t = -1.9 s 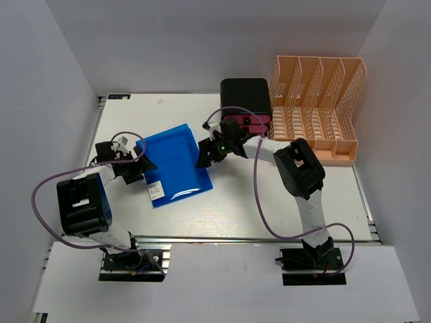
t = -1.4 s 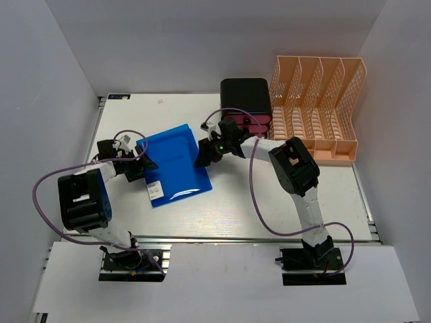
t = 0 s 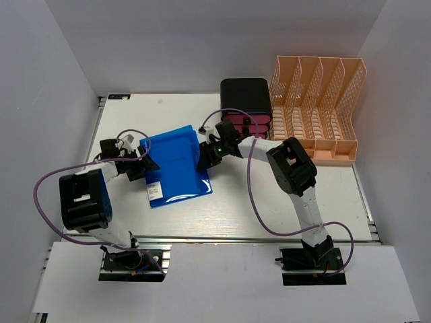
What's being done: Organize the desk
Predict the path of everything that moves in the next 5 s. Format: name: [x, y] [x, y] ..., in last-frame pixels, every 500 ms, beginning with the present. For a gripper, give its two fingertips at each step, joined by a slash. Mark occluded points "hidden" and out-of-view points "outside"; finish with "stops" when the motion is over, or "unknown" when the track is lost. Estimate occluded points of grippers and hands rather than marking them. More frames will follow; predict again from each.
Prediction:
blue plastic folder: [175, 166] [175, 166] [175, 166] [176, 165] [176, 164] [177, 163] [177, 163] [180, 162] [183, 164] [183, 174] [175, 178]
robot's left gripper: [148, 174]/[159, 168] [148, 174]/[159, 168] [149, 174]/[160, 169] [149, 173]/[161, 168] [150, 172]/[162, 168] [151, 171]/[163, 167] [151, 170]/[163, 167] [155, 167]/[163, 165] [159, 168]/[164, 167] [159, 189]/[170, 180] [175, 202]/[180, 191]

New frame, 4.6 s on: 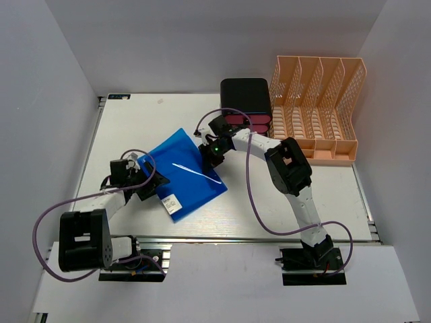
blue plastic folder: [182, 176] [174, 178] [170, 174] [146, 150] [149, 124] [200, 114] [254, 107] [287, 93] [294, 83] [290, 86] [291, 79]
robot's left gripper: [160, 191]/[171, 181] [178, 203]/[182, 192] [177, 195]/[177, 194] [160, 175]/[161, 174] [159, 156]/[161, 156] [196, 135]/[197, 135] [243, 139]/[244, 140] [273, 128]/[274, 129] [286, 118]/[288, 119] [280, 122]/[282, 122] [286, 119]/[287, 119]
robot's right gripper: [202, 174]/[202, 173] [194, 176]/[194, 176] [190, 177]/[194, 173] [194, 184]/[203, 171] [210, 153]/[221, 139] [247, 118]/[247, 118] [299, 95]/[299, 95] [312, 107]/[312, 107] [314, 118]/[314, 118] [318, 120]/[318, 120] [319, 121]/[319, 121]

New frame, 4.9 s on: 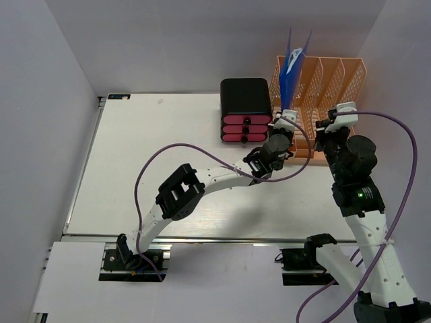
blue plastic folder: [290, 83] [293, 71] [294, 79] [296, 82] [293, 76] [284, 81] [279, 85] [285, 95] stops
robot's left gripper: [284, 120]/[286, 121] [292, 107]/[294, 107] [288, 114]/[290, 114] [289, 117]/[291, 118] [291, 108]/[293, 109] [282, 114]/[284, 114] [281, 116]/[282, 116] [278, 114]/[292, 114] [272, 111]/[295, 113] [232, 129]/[258, 129] [181, 142]/[207, 145]
robot's right gripper: [318, 121]/[318, 121] [322, 121]/[322, 121] [318, 129]/[318, 129] [319, 132]/[319, 132] [324, 135]/[324, 135] [325, 136]/[325, 136] [323, 142]/[323, 142] [322, 143]/[322, 143] [317, 147]/[325, 146] [304, 150]/[323, 146] [288, 147]/[307, 139]

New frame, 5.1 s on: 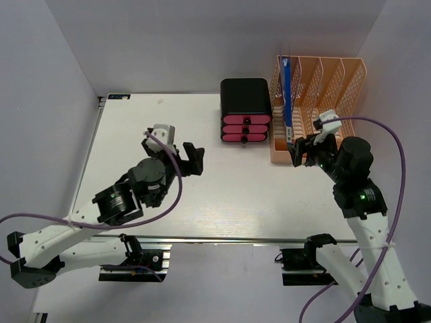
blue plastic folder: [287, 98] [287, 98] [287, 98] [287, 98] [287, 99] [289, 98] [292, 83] [292, 82] [290, 92] [292, 96] [292, 96]
robot's left gripper: [177, 145]/[203, 147] [173, 150]/[199, 157] [166, 138]/[189, 141] [168, 149]/[188, 152] [169, 142]/[188, 147] [169, 143]/[188, 148] [169, 144]/[188, 149] [170, 148]/[189, 153] [171, 150]/[190, 154] [170, 149]/[189, 155] [165, 158]/[185, 164]
robot's right gripper: [287, 144]/[306, 136] [285, 118]/[305, 109] [289, 103]/[312, 92] [278, 79]/[299, 71] [278, 90]/[292, 85] [289, 87]/[289, 87] [298, 77]/[299, 77] [301, 80]/[301, 80] [295, 99]/[295, 99] [296, 94]/[320, 92] [287, 145]/[308, 140]

